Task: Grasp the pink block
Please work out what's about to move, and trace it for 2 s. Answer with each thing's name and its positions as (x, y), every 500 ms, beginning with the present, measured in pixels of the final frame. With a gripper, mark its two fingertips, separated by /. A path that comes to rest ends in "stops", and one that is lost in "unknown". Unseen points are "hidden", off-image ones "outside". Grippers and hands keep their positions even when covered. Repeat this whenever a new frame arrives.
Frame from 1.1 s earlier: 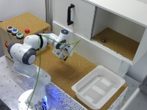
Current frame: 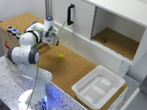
gripper: (54, 39)/(46, 37) (46, 29)/(37, 29) (38, 24)/(31, 27) (32, 24)/(26, 28) (28, 25)/(24, 30)

